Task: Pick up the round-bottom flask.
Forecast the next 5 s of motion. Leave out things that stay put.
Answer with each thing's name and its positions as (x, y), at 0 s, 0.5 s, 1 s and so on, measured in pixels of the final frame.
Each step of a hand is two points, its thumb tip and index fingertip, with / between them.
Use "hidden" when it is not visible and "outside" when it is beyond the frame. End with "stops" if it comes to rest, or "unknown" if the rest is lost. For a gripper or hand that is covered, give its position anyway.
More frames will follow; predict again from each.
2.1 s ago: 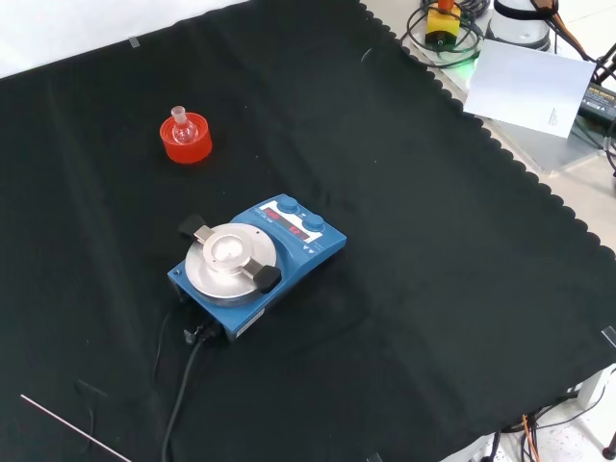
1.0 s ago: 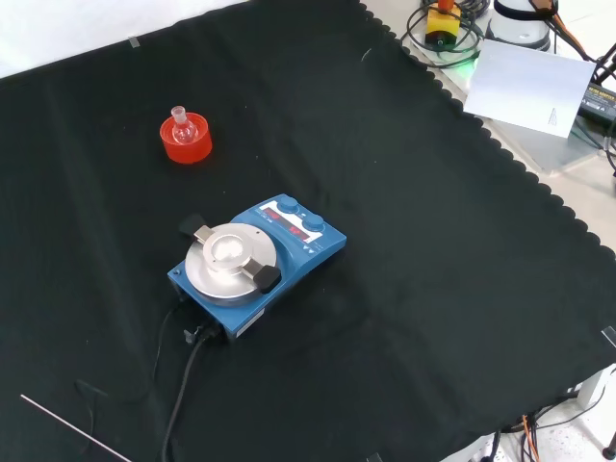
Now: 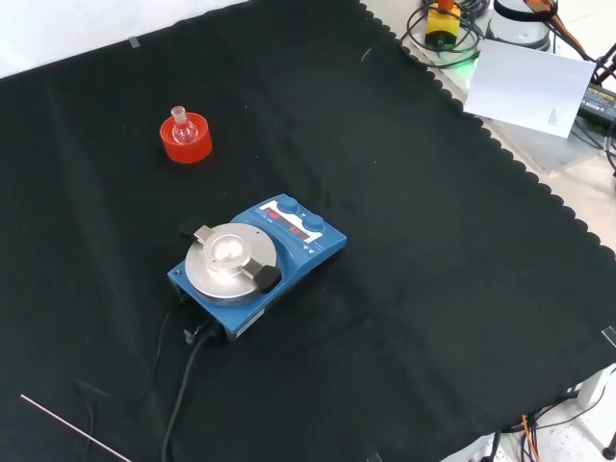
white robot hand: outside outside (211, 28)/(160, 7) (201, 45)/(151, 24) (184, 72)/(138, 54) (188, 83)/(142, 68) (191, 93)/(145, 79) (190, 102)/(146, 89) (188, 110)/(146, 98) (189, 115)/(149, 106) (192, 119)/(156, 111)

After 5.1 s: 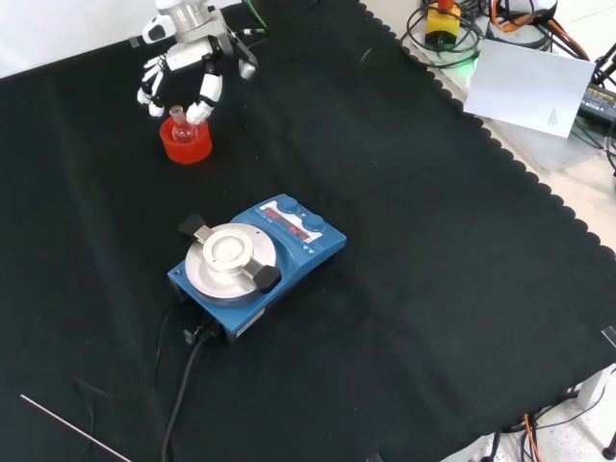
round-bottom glass flask: (183, 128) (183, 128) (183, 128) (183, 129) (183, 129) (183, 129) (183, 129) (182, 128) (179, 121) (175, 114) (172, 109)
white robot hand: (192, 119)/(157, 113) (193, 122)/(163, 115) (192, 122)/(164, 115) (189, 118)/(170, 112) (187, 114)/(174, 109) (191, 117)/(163, 108) (192, 122)/(159, 112) (191, 122)/(163, 114) (187, 116)/(162, 107) (183, 110)/(161, 101) (180, 105)/(160, 95)

